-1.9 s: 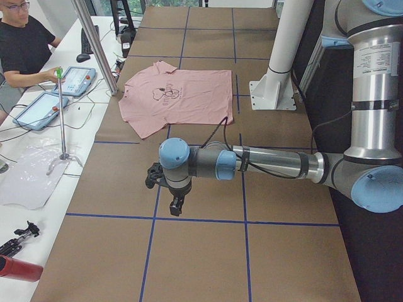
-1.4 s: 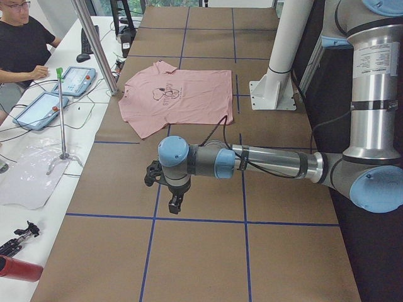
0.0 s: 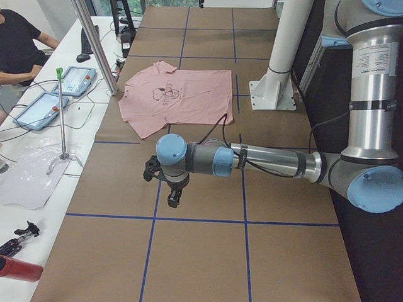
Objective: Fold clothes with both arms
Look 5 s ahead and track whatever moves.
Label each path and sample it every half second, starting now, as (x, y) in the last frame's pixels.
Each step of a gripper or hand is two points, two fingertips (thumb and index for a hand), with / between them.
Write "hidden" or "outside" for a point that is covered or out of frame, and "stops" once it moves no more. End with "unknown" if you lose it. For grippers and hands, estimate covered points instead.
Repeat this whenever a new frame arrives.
hand on the left: (40, 67)/(42, 70) (37, 72)/(39, 76) (34, 77)/(36, 81) (32, 81)/(34, 84) stops
robot's right gripper: (202, 9)/(200, 4) (183, 25)/(183, 21) (168, 48)/(168, 43) (162, 57)/(164, 53) (160, 61)/(162, 57) (159, 63)/(162, 58) (161, 63)/(162, 61) (160, 62)/(160, 62) (161, 72)/(161, 72) (158, 76)/(158, 75) (155, 76)/(155, 76)

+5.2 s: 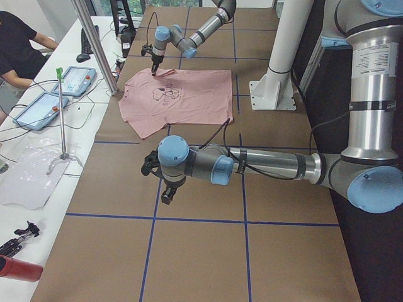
robot's left gripper: (170, 198)/(180, 179) (163, 173)/(171, 154) (157, 145)/(161, 129) (154, 136)/(157, 124) (147, 142)/(149, 132) (143, 141)/(145, 133) (143, 137)/(143, 136) (148, 114)/(148, 114) (149, 109)/(149, 109) (147, 107)/(147, 107) (152, 104)/(152, 97)
robot's right gripper: (154, 76)/(154, 75) (153, 66)/(156, 61) (166, 45)/(170, 41) (176, 37)/(179, 34) (177, 37)/(180, 34) (178, 37)/(180, 34) (178, 37)/(180, 34) (177, 37)/(180, 34) (177, 37)/(180, 34) (177, 37)/(180, 34) (180, 42)/(183, 39)

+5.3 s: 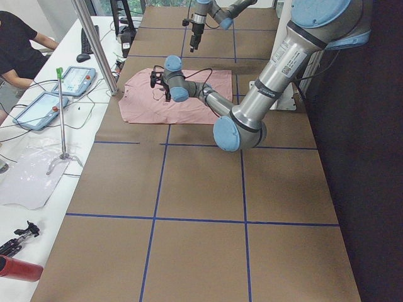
robot's left gripper: (168, 101)/(169, 91) (180, 103)/(181, 93) (181, 104)/(181, 94) (181, 105)/(181, 94) (181, 106)/(182, 95) (181, 106)/(182, 95) (181, 106)/(182, 95) (183, 104)/(183, 93) (209, 109)/(207, 99) (228, 120)/(224, 111) (232, 125)/(229, 118)
robot's right gripper: (192, 53)/(197, 50) (218, 66)/(223, 63) (224, 71)/(230, 68) (224, 72)/(230, 69) (225, 73)/(230, 69) (226, 73)/(231, 70) (227, 73)/(230, 71) (230, 72)/(230, 71) stops

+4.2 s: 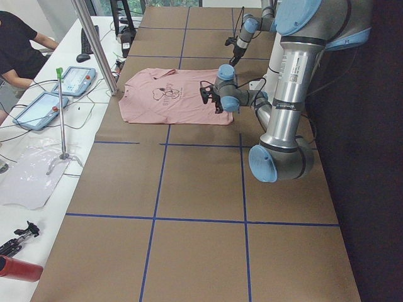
pink printed T-shirt: (178, 97) (178, 97) (178, 97) (179, 97) (181, 96) (183, 95) (178, 95) (169, 96) stops
robot's left gripper: (219, 114)/(216, 104) (231, 124)/(227, 116) (232, 124)/(229, 119) (234, 118)/(234, 118) (247, 106)/(247, 106) (233, 99)/(233, 99) (194, 101)/(194, 101) (165, 101)/(165, 101) (150, 101)/(150, 101) (143, 110)/(143, 110) (141, 114)/(141, 113)
robot's right gripper: (230, 70)/(230, 70) (230, 70)/(230, 70) (230, 70)/(230, 70) (231, 70)/(231, 70) (238, 58)/(238, 58) (222, 51)/(222, 51) (192, 55)/(192, 55) (169, 51)/(169, 51) (160, 55)/(160, 55) (158, 61)/(158, 61) (158, 65)/(158, 64)

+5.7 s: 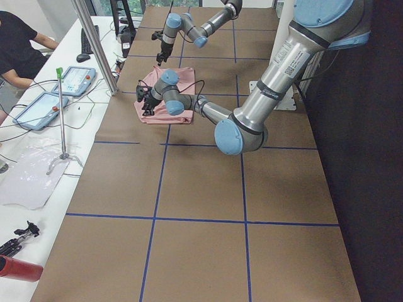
pink printed T-shirt: (166, 96) (166, 96) (166, 96) (167, 96) (174, 94) (190, 89) (216, 83) stops
robot's left gripper: (144, 116)/(143, 110) (146, 117)/(145, 111) (146, 117)/(146, 111) (146, 117)/(146, 111) (146, 116)/(145, 110) (148, 110)/(148, 103) (169, 106)/(168, 99) (201, 108)/(198, 100) (209, 110)/(207, 103) (209, 112)/(207, 106) (208, 109)/(208, 109)
robot's right gripper: (160, 66)/(165, 63) (183, 69)/(189, 65) (186, 71)/(192, 67) (190, 71)/(192, 70) (201, 66)/(201, 66) (237, 62)/(237, 62) (250, 60)/(251, 58) (225, 52)/(230, 49) (218, 53)/(224, 50) stops

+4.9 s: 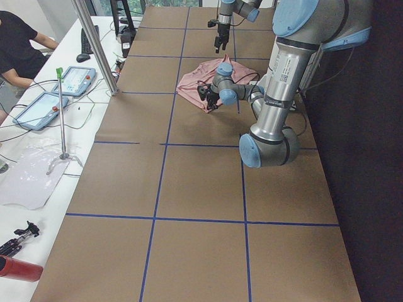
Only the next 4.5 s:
pink printed T-shirt: (216, 83) (216, 83) (216, 83) (216, 83) (216, 82) (206, 88) (192, 95) (187, 98) (185, 99) (183, 100)
robot's left gripper: (208, 110)/(208, 108) (207, 109)/(207, 109) (209, 113)/(206, 106) (208, 113)/(206, 107) (206, 109)/(206, 108) (189, 108)/(189, 108) (154, 108)/(154, 108) (140, 110)/(140, 108) (149, 110)/(150, 103) (152, 109)/(153, 102)
robot's right gripper: (217, 53)/(223, 50) (217, 54)/(223, 51) (217, 54)/(223, 51) (217, 54)/(223, 51) (217, 55)/(223, 51) (216, 54)/(222, 51) (213, 53)/(219, 51) (208, 57)/(214, 55) (203, 70)/(210, 67) (209, 81)/(216, 78)

